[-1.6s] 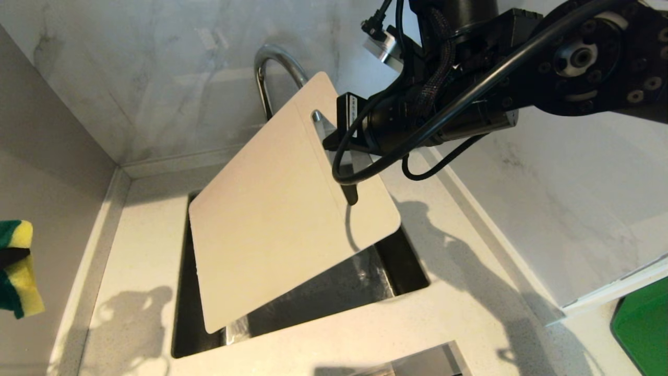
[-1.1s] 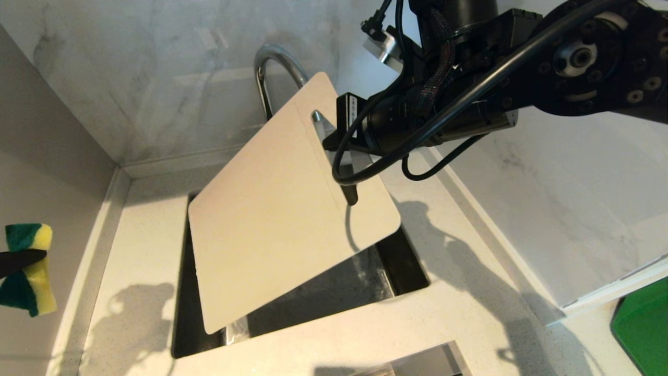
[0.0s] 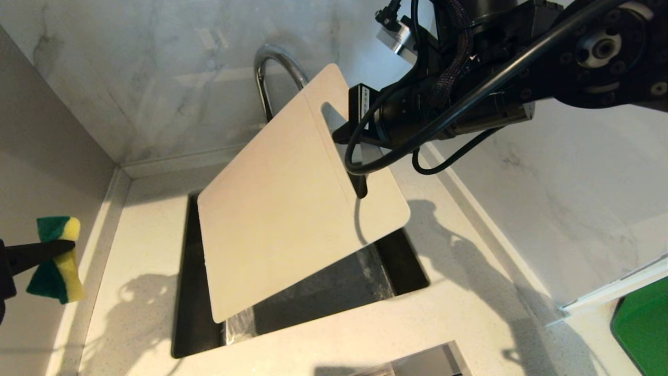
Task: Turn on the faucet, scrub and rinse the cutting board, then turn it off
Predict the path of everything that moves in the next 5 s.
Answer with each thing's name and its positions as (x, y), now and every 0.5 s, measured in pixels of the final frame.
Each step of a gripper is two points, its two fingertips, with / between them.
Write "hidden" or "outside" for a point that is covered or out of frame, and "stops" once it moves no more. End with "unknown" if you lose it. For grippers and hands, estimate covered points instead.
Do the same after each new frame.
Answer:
beige cutting board: (294, 200) (295, 200) (295, 201) (296, 202) (297, 204) (297, 205) (297, 206) (300, 203) (303, 199) stops
green and yellow sponge: (56, 260) (80, 250) (103, 239) (130, 229) (163, 219) (202, 206) (230, 196) (238, 197) (237, 203) (236, 210) (211, 211)
robot's left gripper: (66, 249)/(67, 248) (79, 244)/(80, 244) (99, 241)/(101, 241) (138, 221)/(140, 221) (166, 211)/(168, 211) (204, 197)/(206, 197) (239, 185)/(240, 185) (249, 175)/(251, 175) (256, 183)/(257, 182) (238, 198)/(240, 198) (209, 220)/(210, 220)
robot's right gripper: (336, 140)/(340, 141) (337, 141)/(342, 142) (337, 141)/(341, 143) (337, 142)/(342, 143) (338, 145)/(342, 146) (339, 146)/(343, 147) (339, 147)/(343, 148) (340, 144)/(345, 145) (344, 139)/(348, 140) (346, 135)/(351, 136) (348, 131)/(353, 132)

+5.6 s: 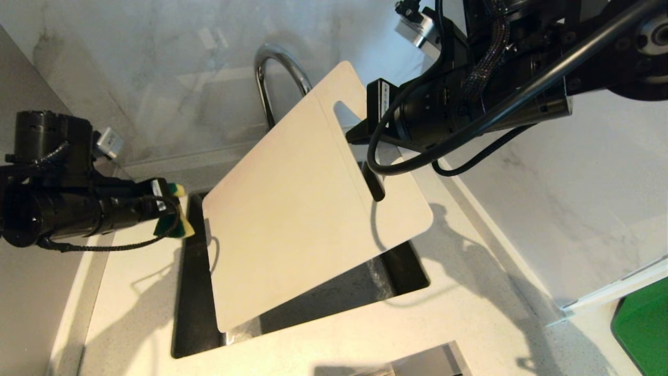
green and yellow sponge: (173, 211) (204, 204) (234, 197) (210, 210) (178, 227) (192, 192) (238, 202) (266, 228) (242, 257) (203, 285) (181, 247)
robot's left gripper: (174, 205)/(175, 204) (200, 175)/(202, 175) (239, 188)/(241, 187) (218, 218)/(220, 217) (179, 221)/(181, 221) (186, 181)/(188, 181) (245, 192)/(247, 191) (278, 220)/(280, 220) (256, 250)/(257, 250) (206, 276)/(208, 276) (177, 236)/(178, 236)
robot's right gripper: (350, 140)/(354, 141) (345, 151)/(350, 152) (345, 149)/(350, 150) (348, 142)/(352, 143) (348, 142)/(353, 144) (347, 145)/(352, 146) (345, 149)/(349, 150) (345, 147)/(350, 148) (348, 132)/(353, 133) (352, 126)/(356, 128) (352, 128)/(356, 129)

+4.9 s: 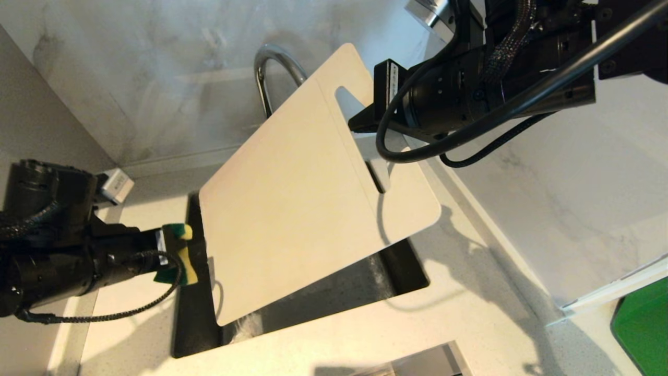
beige cutting board: (310, 191) (309, 193) (313, 187) (315, 182) (316, 176) stops
green and yellow sponge: (175, 255) (215, 199) (298, 242) (287, 286) (240, 298) (195, 307) (169, 288) (137, 273) (124, 283) (110, 294) (93, 311)
robot's left gripper: (179, 247)/(180, 246) (216, 185)/(218, 185) (305, 236)/(307, 236) (291, 276)/(293, 276) (244, 288)/(246, 288) (200, 303)/(201, 303) (174, 276)/(176, 275) (141, 263)/(142, 263) (120, 284)/(121, 284) (110, 291)/(112, 290) (103, 288)/(104, 287)
robot's right gripper: (352, 127)/(357, 129) (350, 131)/(354, 133) (353, 126)/(357, 127) (353, 123)/(358, 125) (356, 119)/(361, 121) (359, 117)/(363, 119) (361, 113)/(365, 115) stops

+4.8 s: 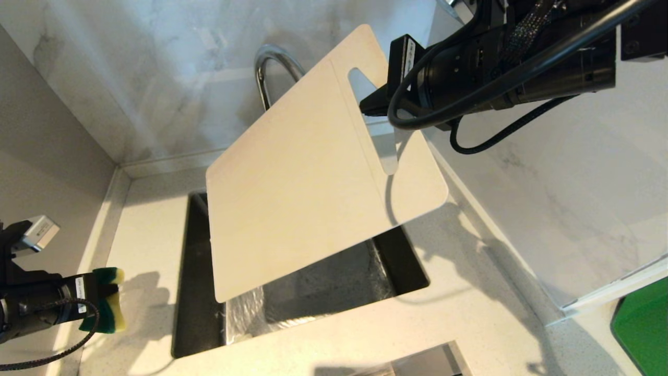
green and yellow sponge: (102, 301) (80, 326) (58, 352) (45, 372) (66, 374) (87, 360) (110, 349) (126, 343) (137, 339) stops
robot's left gripper: (110, 292)/(112, 292) (87, 293)/(89, 292) (47, 321)/(49, 320) outside outside (92, 355)/(94, 354) (91, 349)/(111, 344) (76, 344)/(122, 332) (83, 337)/(84, 337) (34, 353)/(35, 353) outside

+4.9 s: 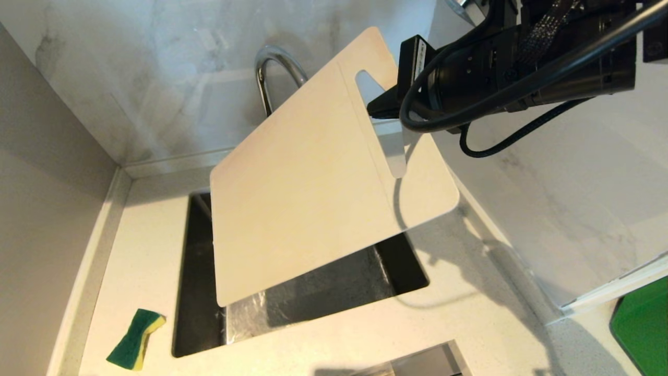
beige cutting board: (324, 175) (329, 181) (335, 179) (347, 178) (383, 188) (447, 208) (499, 225) (528, 261) (545, 292) (554, 289) (554, 281)
robot's right gripper: (371, 112)/(375, 115) (376, 117)/(380, 119) (382, 114)/(386, 117) (391, 108)/(396, 111) (424, 120)/(429, 123) (501, 130)/(505, 134) (575, 155)/(579, 159) (604, 207)/(608, 212) (613, 244)/(618, 249) (630, 248)/(635, 254) (635, 247)/(639, 254)

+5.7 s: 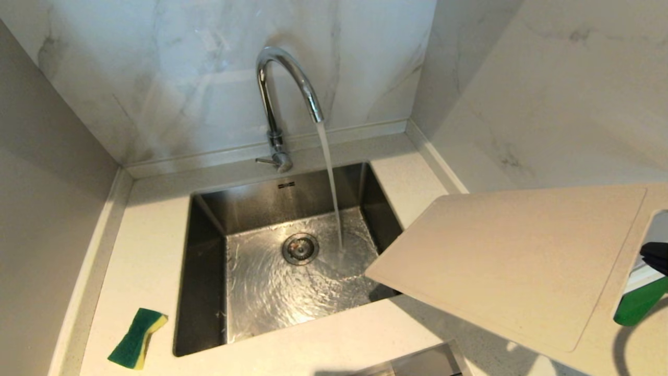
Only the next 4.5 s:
beige cutting board: (554, 268) (535, 262) (511, 256) (514, 264) (507, 267) (499, 255) (507, 261) (503, 287) (492, 302) (452, 290)
robot's right gripper: (653, 250)/(657, 257) (643, 229)/(646, 236) (624, 209)/(625, 213) (618, 214)/(619, 217) (609, 207)/(610, 211) (608, 197)/(609, 201) (625, 240)/(626, 243) (629, 294)/(630, 297) (609, 334)/(610, 337) (588, 345)/(589, 348)

